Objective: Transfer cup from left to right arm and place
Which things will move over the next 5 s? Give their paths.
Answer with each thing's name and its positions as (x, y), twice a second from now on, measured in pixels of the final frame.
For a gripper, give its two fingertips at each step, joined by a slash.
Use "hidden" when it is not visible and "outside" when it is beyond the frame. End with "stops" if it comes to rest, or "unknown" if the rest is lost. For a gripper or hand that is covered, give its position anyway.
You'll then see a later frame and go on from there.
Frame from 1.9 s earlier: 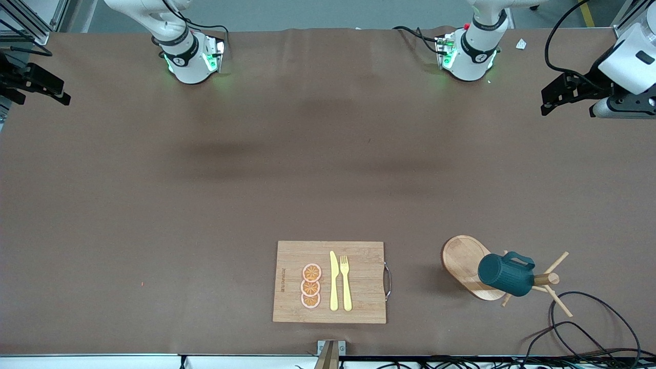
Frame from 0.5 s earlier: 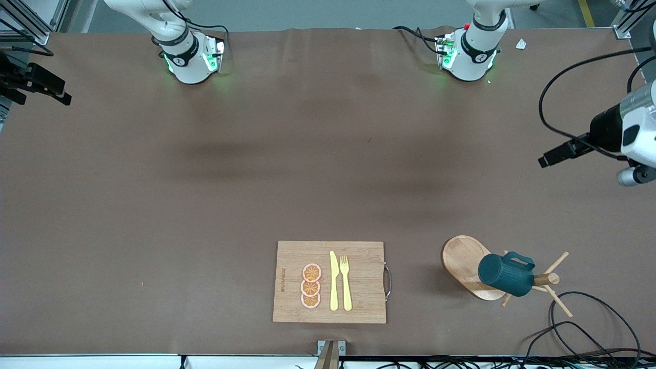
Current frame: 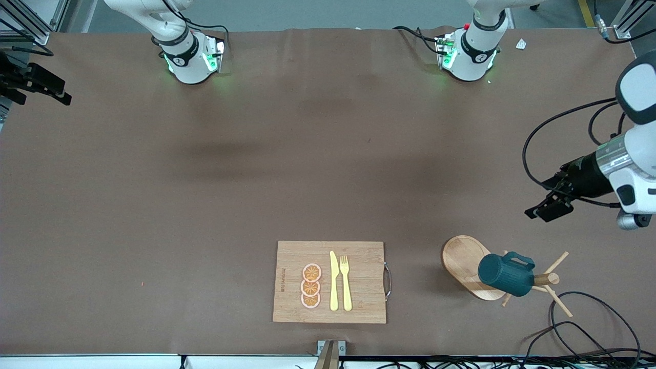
dark teal mug: (506, 274) (506, 274) (506, 274) (506, 274) (506, 274) (506, 274) (505, 272) (499, 271) (484, 258) (444, 238) (395, 218)
robot's left gripper: (528, 214)/(543, 188) (523, 234)/(528, 204) (527, 247)/(524, 216) (529, 265)/(522, 234) (522, 277)/(513, 245) (512, 286)/(504, 254) (509, 287)/(502, 258) (504, 287)/(497, 260) (488, 275)/(484, 247) (441, 252)/(444, 226) (365, 217)/(380, 197)

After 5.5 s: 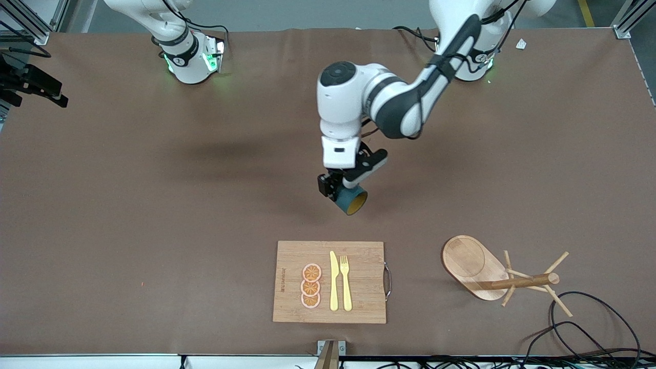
dark teal mug: (348, 198) (340, 196) (332, 195) (326, 193) (323, 193) stops
robot's left gripper: (332, 198)/(353, 183) (321, 184)/(342, 173) (318, 190)/(340, 181) (310, 197)/(334, 192) (308, 198)/(333, 195) (298, 182)/(324, 179) (299, 148)/(324, 141) (302, 113)/(326, 102) (322, 93)/(348, 78) (345, 87)/(375, 69) (393, 108)/(427, 88)
robot's right gripper: (22, 103)/(65, 104) (31, 127)/(72, 128) (39, 152)/(77, 155) (62, 168)/(98, 170) (99, 184)/(132, 186) (128, 187)/(160, 188) (165, 190)/(196, 189) (205, 193)/(236, 188) (250, 191)/(279, 187) (272, 189)/(300, 188) (288, 191)/(312, 191)

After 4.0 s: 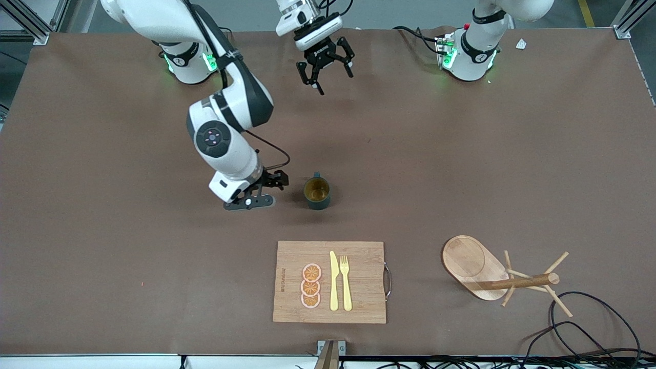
dark teal mug: (318, 192) (318, 192) (318, 192) (318, 192) (312, 195) (254, 198) (200, 196) (157, 188) (137, 185) (140, 182) (142, 181)
robot's left gripper: (324, 93)/(350, 77) (347, 87)/(377, 69) (397, 110)/(431, 90) (458, 135)/(499, 119) (497, 148)/(539, 137) (541, 143)/(585, 139) (540, 123)/(586, 123) (538, 119)/(583, 119) (538, 116)/(583, 116) stops
robot's right gripper: (252, 191)/(281, 187) (273, 190)/(301, 188) (289, 192)/(313, 191) (299, 194)/(306, 193) (300, 198)/(301, 197) (246, 210)/(247, 209) (177, 203)/(178, 201) (140, 196)/(140, 195) (128, 195)/(128, 193) (132, 191)/(132, 190) (135, 189)/(135, 188)

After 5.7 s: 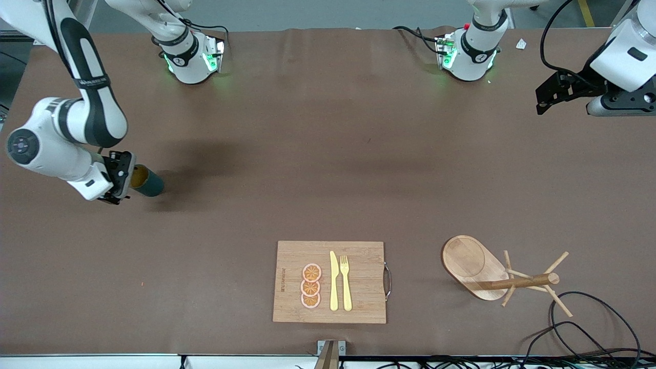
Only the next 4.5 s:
robot's left gripper: (539, 111)/(585, 111) (540, 111)/(585, 111) (540, 111)/(586, 111) (542, 111)/(587, 111) (543, 108)/(589, 108) (553, 108)/(600, 107) (553, 108)/(600, 107) (553, 108)/(600, 108) (549, 105)/(595, 105) unknown
robot's right gripper: (126, 196)/(133, 170) (91, 186)/(111, 160) (57, 166)/(90, 150) (22, 149)/(63, 140) (21, 135)/(62, 135) (23, 124)/(65, 126) (15, 113)/(57, 115) (7, 104)/(50, 107) (11, 100)/(53, 103) unknown

